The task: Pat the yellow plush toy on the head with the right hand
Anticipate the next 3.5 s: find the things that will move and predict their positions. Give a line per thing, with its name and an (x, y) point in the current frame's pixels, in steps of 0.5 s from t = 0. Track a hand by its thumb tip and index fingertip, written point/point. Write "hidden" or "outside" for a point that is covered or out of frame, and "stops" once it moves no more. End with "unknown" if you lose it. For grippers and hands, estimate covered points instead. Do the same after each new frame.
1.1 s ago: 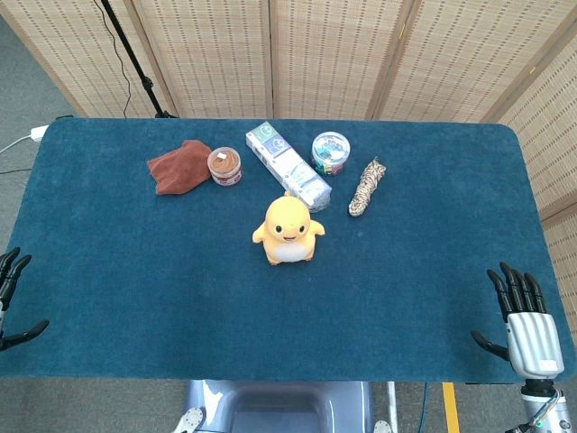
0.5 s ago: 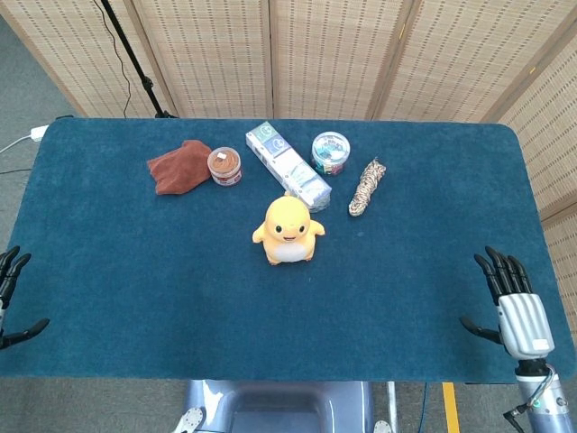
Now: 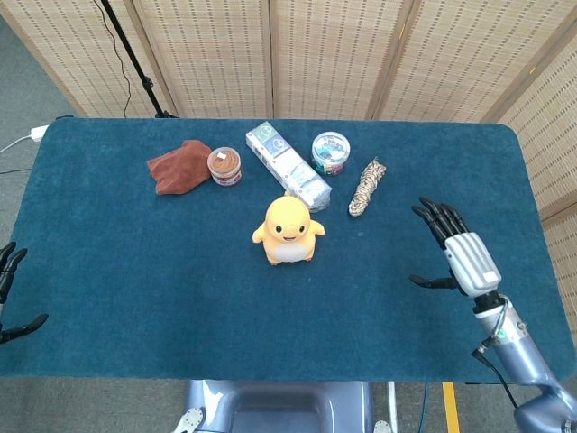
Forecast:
left robot hand: (48, 315)/(27, 250) (46, 313)/(23, 247) stops
right robot hand: (409, 277)/(413, 207) (354, 247)/(349, 178) (300, 229)/(297, 160) (278, 233)/(273, 167) (271, 239)/(266, 178) (273, 249)/(266, 190) (271, 243)/(267, 182) (292, 221)/(294, 148)

